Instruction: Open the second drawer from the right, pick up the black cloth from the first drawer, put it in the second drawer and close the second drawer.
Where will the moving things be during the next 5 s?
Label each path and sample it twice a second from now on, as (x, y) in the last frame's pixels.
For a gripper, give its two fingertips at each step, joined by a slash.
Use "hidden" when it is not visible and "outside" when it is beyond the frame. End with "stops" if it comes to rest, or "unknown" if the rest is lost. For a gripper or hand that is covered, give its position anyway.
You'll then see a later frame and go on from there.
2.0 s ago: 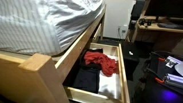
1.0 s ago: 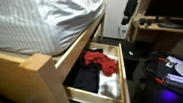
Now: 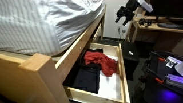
gripper: (123, 25)/(116, 22) (128, 23)/(122, 18) (127, 23)/(121, 19) (123, 29)/(116, 25) (122, 32)/(116, 29) (119, 37)/(113, 34) (112, 35)/(107, 32) (109, 33)/(104, 29) (106, 35)/(101, 31) (105, 35)/(100, 31) (101, 33)/(96, 29)

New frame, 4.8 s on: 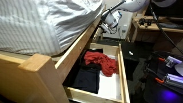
wooden drawer: (97, 33) (97, 33) (97, 33) (97, 33) (97, 33) (97, 33) (97, 33) (97, 33) (97, 33) (99, 34) (102, 35)
gripper: (102, 33)/(97, 29) (101, 33)/(97, 29) (103, 38)/(98, 34) (101, 35)/(97, 31) (100, 35)/(96, 31) (100, 34)/(96, 30) (100, 35)/(95, 32) (100, 38)/(95, 34) (102, 38)/(97, 35) (110, 37)/(104, 34) (118, 39)/(112, 37)

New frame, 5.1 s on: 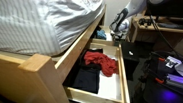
gripper: (119, 39)/(113, 38) (122, 40)/(115, 40) (125, 40)/(118, 41) (125, 39)/(118, 40) (122, 31)/(114, 32) (122, 31)/(113, 32) (119, 36)/(111, 38) (116, 43)/(108, 46) (115, 47)/(108, 51) (114, 54)/(108, 60) (109, 56)/(104, 62)

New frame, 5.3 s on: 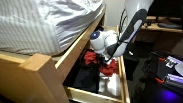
gripper: (107, 59)/(102, 66) (103, 64)/(101, 73) (100, 67)/(99, 75) (96, 70)/(97, 79) (92, 73)/(95, 82) (96, 71)/(99, 80) (92, 69)/(94, 79) (90, 74)/(93, 84) (89, 75)/(92, 84) (90, 78)/(91, 82) (91, 78)/(91, 80)

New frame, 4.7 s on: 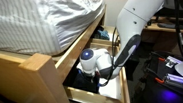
black cloth: (87, 80) (88, 80) (94, 78) (106, 64) (115, 50) (119, 36) (120, 27) (121, 25) (122, 25) (123, 24) (122, 19)
gripper: (91, 79)/(91, 81) (91, 76)/(91, 78) (101, 69)/(100, 71) (115, 59)/(114, 60) (124, 43)/(123, 44) (126, 31)/(125, 31) (126, 21)/(124, 21) (129, 17)/(128, 17) (131, 18)/(130, 18) (131, 19)/(130, 19) (128, 14)/(127, 14)

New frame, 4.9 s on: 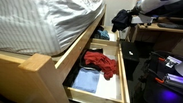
black cloth: (122, 21) (121, 16) (121, 24) (114, 18) (108, 13) (119, 24) (117, 26) (115, 28) (118, 24) (115, 23) (110, 36)
gripper: (130, 15)/(128, 16) (128, 8)/(127, 8) (125, 18)/(124, 17) (119, 13)/(118, 12) (113, 4)/(112, 3) (119, 18)/(118, 18) (118, 24)/(117, 24) (116, 22)/(115, 21) (119, 18)/(118, 17) (116, 16)/(115, 16) (113, 22)/(110, 22)

